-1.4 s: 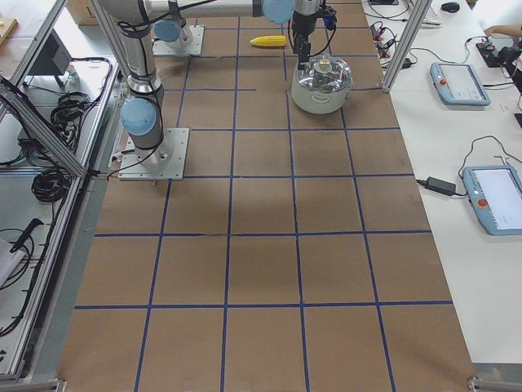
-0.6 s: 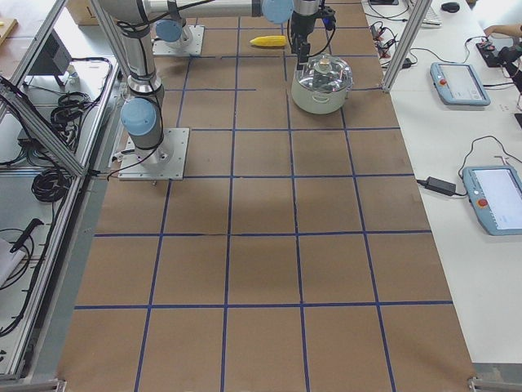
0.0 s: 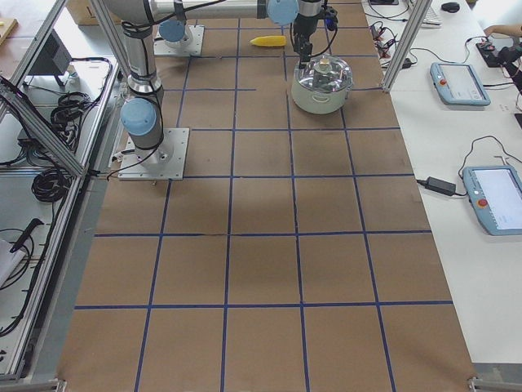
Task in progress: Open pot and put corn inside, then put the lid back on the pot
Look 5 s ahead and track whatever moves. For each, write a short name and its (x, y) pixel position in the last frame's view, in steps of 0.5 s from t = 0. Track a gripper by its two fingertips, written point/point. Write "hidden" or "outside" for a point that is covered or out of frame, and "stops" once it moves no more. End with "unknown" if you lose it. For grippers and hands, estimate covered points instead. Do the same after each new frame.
glass pot lid: (323, 73) (323, 73) (323, 73) (323, 73) (324, 71) (325, 73) (330, 88) (334, 104) (336, 117) (331, 124) (326, 131)
yellow corn cob: (268, 41) (268, 41) (268, 41) (268, 41) (268, 41) (270, 40) (279, 30) (288, 21) (294, 15) hidden hidden
robot's left gripper: (278, 2)/(275, 12) (274, 10)/(272, 19) (271, 16)/(269, 25) (272, 21)/(271, 31) (271, 28)/(272, 38) (271, 33)/(271, 42) (273, 36)/(274, 40) (283, 24)/(283, 26) (305, 19)/(306, 22) (324, 56)/(325, 59) (323, 70)/(324, 74)
robot's right gripper: (297, 52)/(302, 68) (313, 47)/(317, 63) (322, 49)/(324, 63) (324, 57)/(325, 70) (324, 62)/(325, 72) (326, 60)/(327, 67) (329, 56)/(330, 64) (337, 80)/(340, 89) (337, 113)/(340, 124) (331, 124)/(334, 135) (328, 123)/(330, 134)

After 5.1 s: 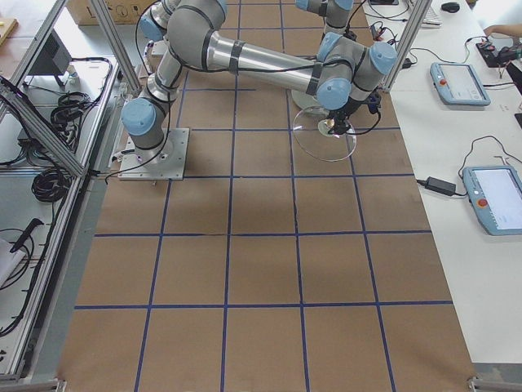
glass pot lid: (325, 133) (326, 120) (325, 107) (322, 91) (319, 76) (319, 68) (321, 69) stops
robot's left gripper: (322, 69)/(323, 75) (323, 57)/(325, 70) (325, 28)/(325, 40) (308, 3)/(307, 14) outside/(286, 4) outside/(282, 5) outside/(281, 8) outside/(281, 9) outside/(283, 6) stops
robot's right gripper: (328, 123)/(330, 134) (329, 120)/(331, 131) (327, 91)/(329, 101) (321, 64)/(322, 72) (318, 55)/(319, 63) (318, 58)/(319, 66) (321, 59)/(322, 67) (324, 60)/(325, 68) (325, 61)/(325, 69) (325, 62)/(325, 70) (326, 57)/(328, 70)

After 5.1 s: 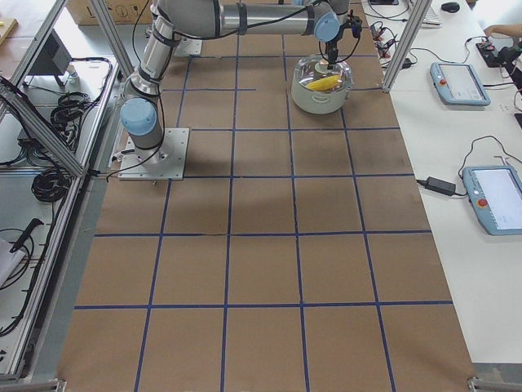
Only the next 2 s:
robot's right gripper: (328, 54)/(330, 69) (317, 52)/(323, 67) (299, 55)/(305, 71) (295, 55)/(300, 72) (295, 50)/(298, 67)

